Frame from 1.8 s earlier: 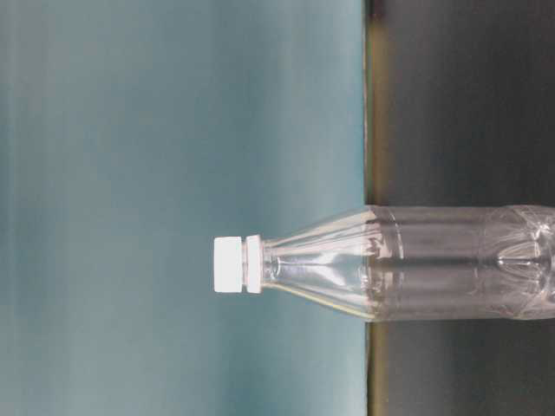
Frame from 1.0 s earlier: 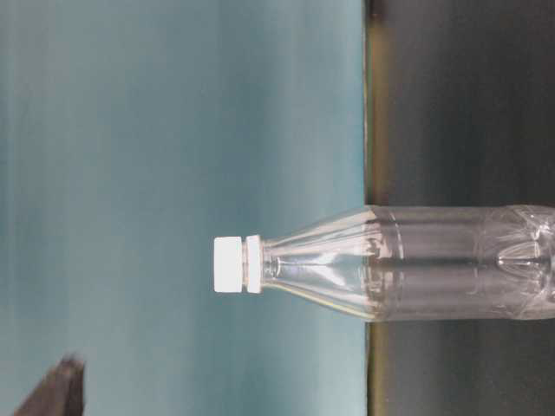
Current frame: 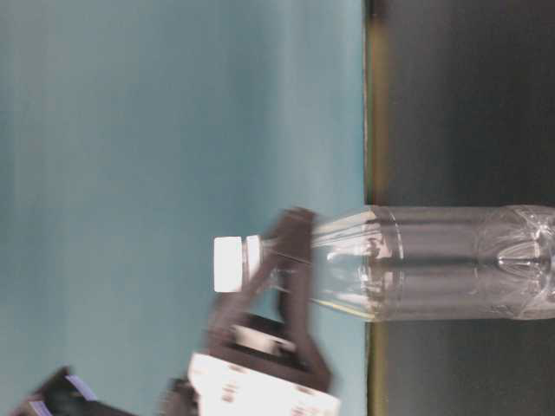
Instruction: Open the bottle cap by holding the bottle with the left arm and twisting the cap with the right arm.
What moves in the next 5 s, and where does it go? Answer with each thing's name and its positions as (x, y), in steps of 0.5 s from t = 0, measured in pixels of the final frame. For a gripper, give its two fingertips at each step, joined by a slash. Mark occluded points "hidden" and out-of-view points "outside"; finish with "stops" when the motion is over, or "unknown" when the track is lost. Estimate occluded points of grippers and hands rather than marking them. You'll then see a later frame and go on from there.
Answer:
clear plastic bottle: (406, 263) (406, 266) (406, 265) (406, 262) (406, 258) (406, 254) stops
white bottle cap: (228, 264) (228, 269) (228, 266) (228, 262) (228, 257) (228, 252) stops
left gripper: outside outside outside outside (88, 213)/(124, 188) (156, 243)/(177, 225) (221, 262)/(226, 250) (240, 249)/(237, 250) (243, 233)/(236, 261) (245, 231)/(236, 262) (194, 258)/(199, 259)
right gripper: (301, 210)/(290, 265) (476, 231)/(428, 251) (503, 233)/(460, 238) (503, 228)/(460, 235) (504, 224)/(460, 232) (504, 220)/(459, 229) stops

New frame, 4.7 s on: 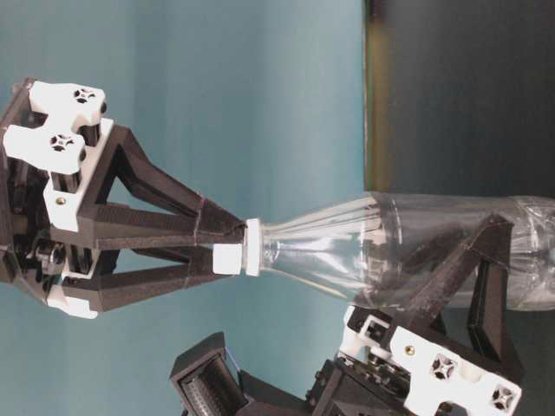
white bottle cap: (227, 247) (228, 251) (228, 256) stops
left gripper: (246, 231)/(236, 262) (159, 277)/(174, 257) (73, 322)/(112, 253) (182, 323)/(198, 239) (222, 300)/(231, 222) (234, 280)/(239, 229) (240, 259)/(240, 244) (241, 238)/(238, 258) (246, 230)/(235, 265) (249, 227)/(235, 262) (247, 220)/(233, 261)

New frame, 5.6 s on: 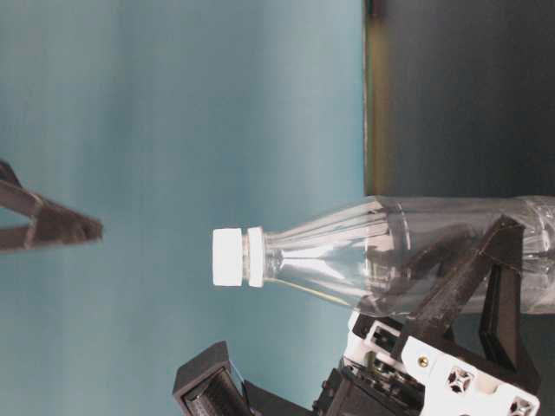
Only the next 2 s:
left gripper: (88, 230)/(102, 230) (53, 252)/(84, 211) (64, 243)/(95, 205) (88, 198)/(123, 168) (76, 166)/(127, 142)

